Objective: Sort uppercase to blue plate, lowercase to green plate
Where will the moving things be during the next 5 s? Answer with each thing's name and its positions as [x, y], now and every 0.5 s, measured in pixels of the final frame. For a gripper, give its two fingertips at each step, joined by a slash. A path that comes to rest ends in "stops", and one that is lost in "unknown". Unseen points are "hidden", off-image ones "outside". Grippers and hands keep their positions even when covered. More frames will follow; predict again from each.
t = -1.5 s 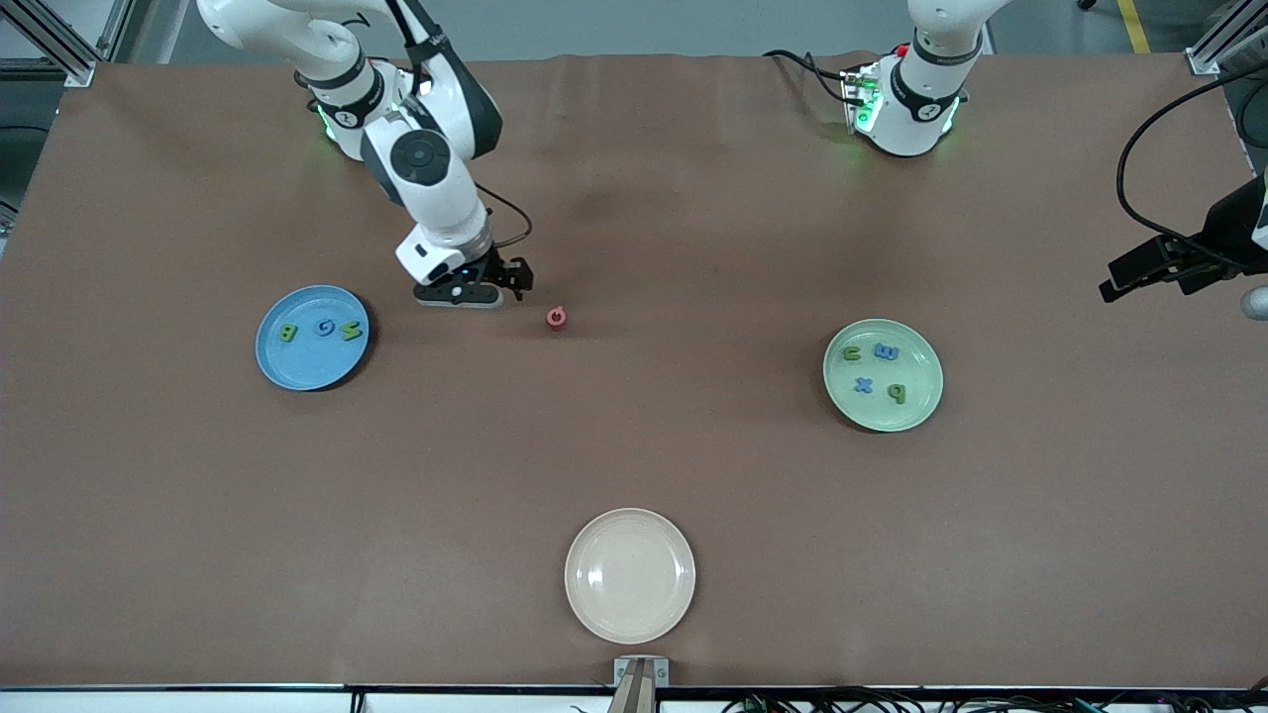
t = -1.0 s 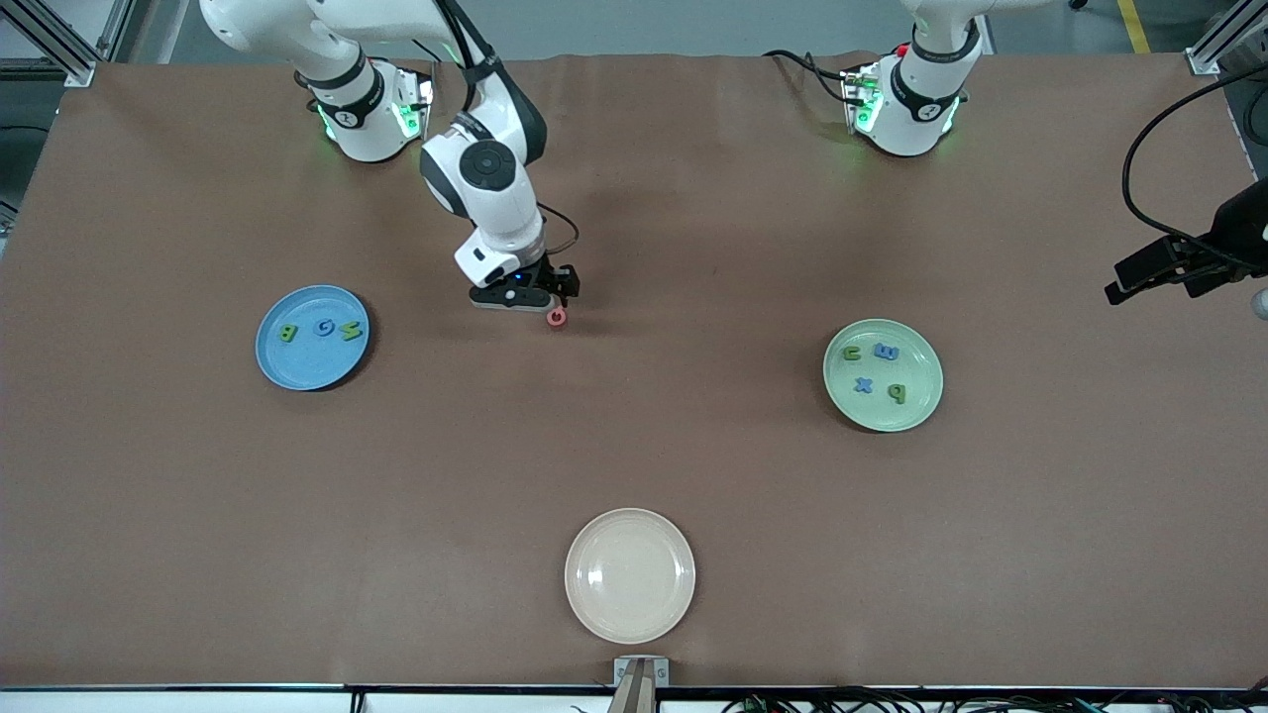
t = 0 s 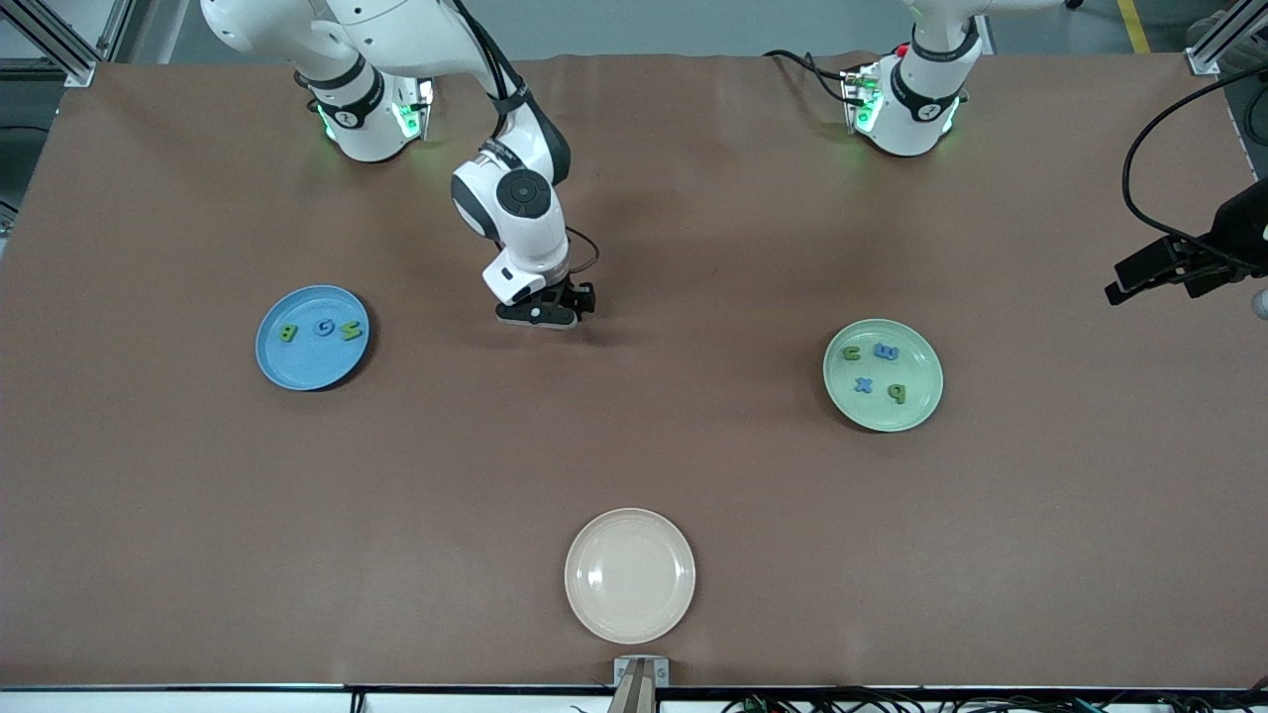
robot's left gripper: [1112, 299]/[1185, 292] [1118, 299]/[1193, 292] [1121, 295]/[1204, 290] [1135, 283]/[1221, 278] [1124, 272]/[1209, 267] stops
robot's right gripper: [534, 312]/[579, 316] [539, 314]/[575, 317] [551, 317]/[571, 319] [538, 323]/[556, 325] [454, 335]/[474, 335] [344, 341]/[365, 336] [297, 351]/[317, 345] [292, 353]/[311, 347] [269, 356]/[319, 342] [234, 352]/[290, 344] [165, 346]/[231, 344]

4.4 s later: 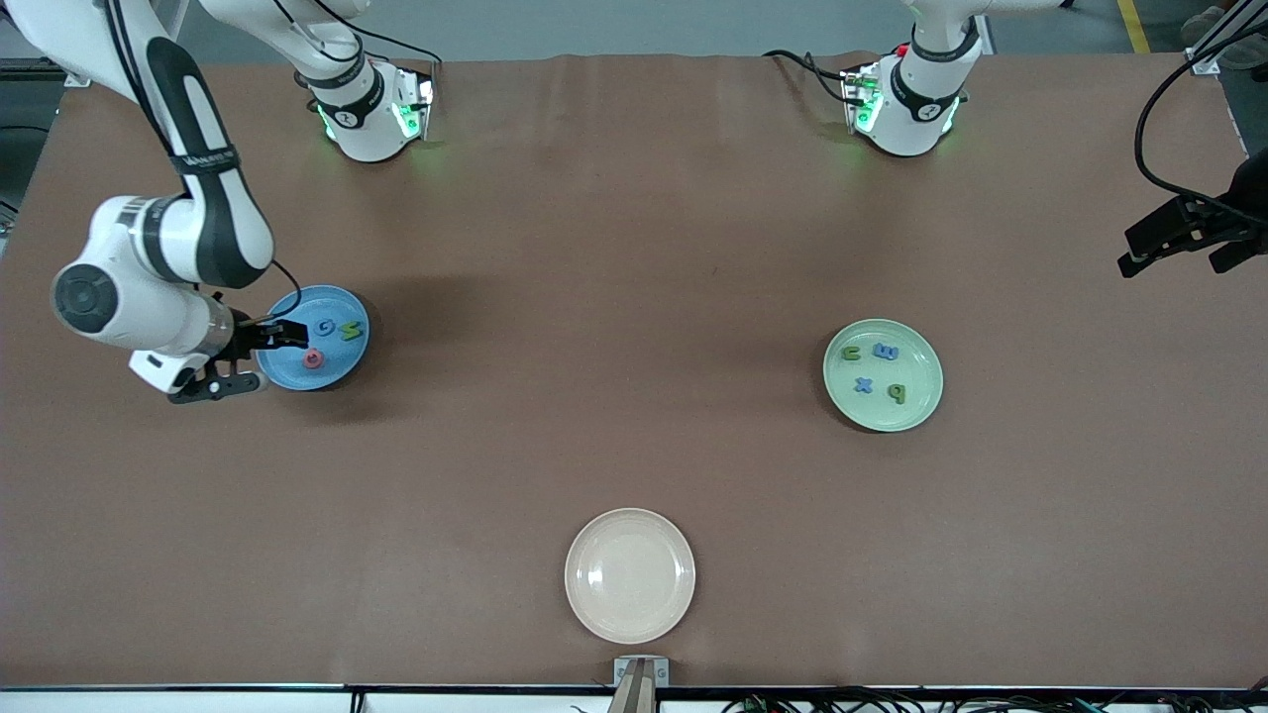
robot's right gripper: [248, 353]/[302, 343] [179, 347]/[243, 344] [108, 339]/[181, 339] [80, 334]/[154, 335] [77, 329]/[151, 327] [77, 327]/[152, 325] [63, 329]/[140, 327] [68, 327]/[143, 325] [60, 305]/[137, 305] [48, 280]/[125, 281] [29, 248]/[109, 249]

